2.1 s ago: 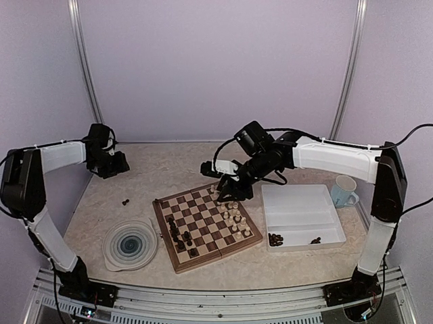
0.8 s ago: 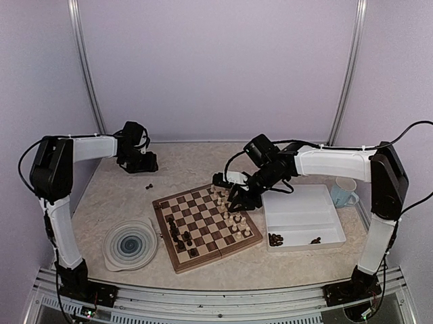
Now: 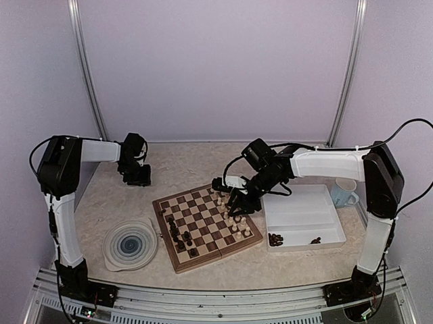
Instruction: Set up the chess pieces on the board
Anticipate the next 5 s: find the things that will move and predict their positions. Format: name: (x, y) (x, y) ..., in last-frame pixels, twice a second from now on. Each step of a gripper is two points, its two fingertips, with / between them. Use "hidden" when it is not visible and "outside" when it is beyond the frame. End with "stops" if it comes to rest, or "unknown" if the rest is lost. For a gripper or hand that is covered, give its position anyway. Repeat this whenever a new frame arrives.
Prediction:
dark pawn: (144, 184) (143, 184) (144, 184) (144, 186) (144, 187) (153, 179) (187, 142) hidden hidden hidden hidden
robot's left gripper: (140, 184)/(149, 183) (143, 182)/(149, 182) (144, 181)/(148, 180) (145, 183)/(148, 182) (144, 186)/(149, 185) (149, 186)/(152, 185) (192, 134)/(194, 131) (195, 136)/(195, 133) (194, 134)/(194, 130) stops
robot's right gripper: (230, 215)/(229, 206) (230, 215)/(229, 206) (230, 216)/(229, 207) (230, 215)/(230, 206) (230, 215)/(230, 206) (226, 206)/(227, 197) (206, 155)/(209, 145) (190, 154)/(196, 143) (193, 151)/(199, 142) (195, 147)/(201, 138) (197, 143)/(201, 137)

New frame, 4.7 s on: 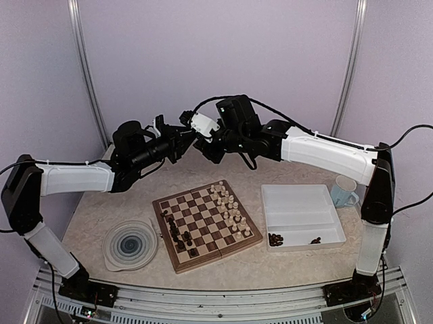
robot's left gripper: (197, 133)/(197, 130) (197, 134)/(197, 131) (197, 135)/(198, 132) (198, 136)/(199, 133) (198, 136)/(198, 133) (195, 142)/(197, 134) (131, 140)/(140, 131) (123, 150)/(131, 142) (125, 149)/(133, 142) (126, 150)/(134, 142) (129, 152)/(136, 144)
robot's right gripper: (196, 145)/(201, 137) (198, 142)/(202, 136) (198, 144)/(202, 137) (199, 144)/(204, 137) (199, 143)/(202, 137) (203, 140)/(204, 138) (204, 187)/(204, 185) (216, 224)/(214, 222) (220, 226)/(217, 221) (217, 229)/(212, 221) (215, 211)/(211, 200)

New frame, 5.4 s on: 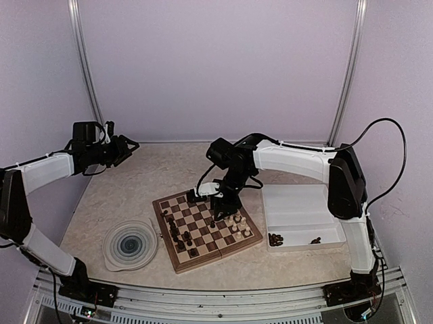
dark pawn: (212, 224) (212, 224) (212, 224) (202, 221) (188, 221) (185, 225) (184, 226) stops
robot's left gripper: (131, 153)/(138, 145) (132, 152)/(138, 145) (132, 153)/(138, 146) (133, 153)/(139, 146) (133, 154)/(139, 147) (133, 154)/(139, 147) (134, 154)/(140, 148) (134, 154)/(140, 148) (138, 158)/(146, 152) (155, 183)/(166, 183) (166, 210)/(175, 212)
robot's right gripper: (217, 220)/(214, 209) (214, 224)/(211, 215) (214, 226)/(212, 221) (203, 218)/(203, 216) (189, 224)/(188, 222) (186, 228)/(185, 226) (185, 230)/(184, 228) (184, 230)/(182, 225) (185, 228)/(183, 220) (207, 221)/(204, 212) (220, 219)/(218, 209)

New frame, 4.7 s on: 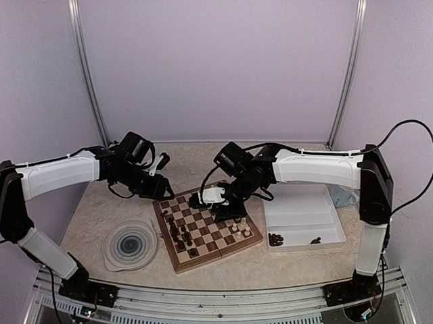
robot's left gripper: (163, 196)/(174, 197) (165, 213)/(174, 215) (165, 218)/(172, 220) (165, 217)/(169, 218) (167, 216)/(171, 218) (167, 214)/(172, 215) (168, 213)/(173, 215) (168, 213)/(171, 214) stops

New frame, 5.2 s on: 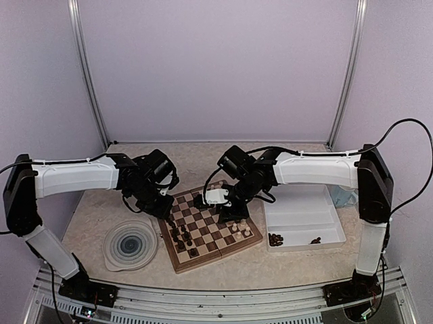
robot's left gripper: (166, 215)/(168, 216) (162, 215)/(170, 217) (168, 198)/(168, 198) (175, 211)/(175, 211) (175, 219)/(175, 219) (161, 186)/(168, 187) (156, 205)/(165, 207) (159, 214)/(164, 215) (159, 212)/(167, 215) (161, 211)/(167, 214) (164, 212)/(168, 213)
robot's right gripper: (219, 223)/(218, 214) (219, 223)/(218, 213) (219, 223)/(217, 214) (219, 222)/(218, 213) (220, 226)/(218, 217) (219, 226)/(217, 217) (219, 226)/(217, 217) (219, 226)/(217, 217) (219, 227)/(217, 218) (219, 227)/(217, 217) (211, 193)/(212, 184)

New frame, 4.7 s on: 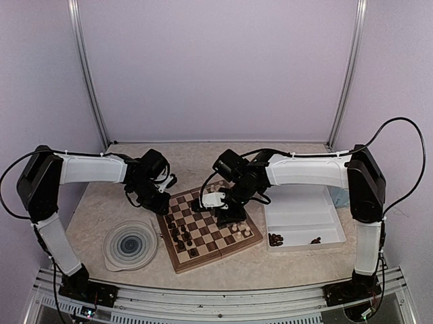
dark pawn: hidden (170, 186) (175, 180) (177, 179) (178, 180) (177, 179) (175, 178) (174, 181) (173, 208) (177, 218) (179, 219)
robot's left gripper: (163, 212)/(168, 213) (166, 200)/(169, 201) (171, 178)/(174, 180) (174, 180)/(177, 182) (176, 182)/(179, 184) (176, 182)/(178, 184) (174, 182)/(177, 184) (149, 159)/(164, 168) (122, 148)/(144, 151) (119, 151)/(141, 152) (119, 151)/(141, 152)
robot's right gripper: (218, 225)/(217, 216) (210, 160)/(213, 151) (191, 176)/(192, 172) (183, 175)/(183, 174) (178, 178)/(179, 179) (176, 178)/(177, 179) (176, 179)/(176, 179) (177, 175)/(177, 174) (172, 209)/(173, 207) (177, 215)/(177, 213) (178, 219)/(178, 217)

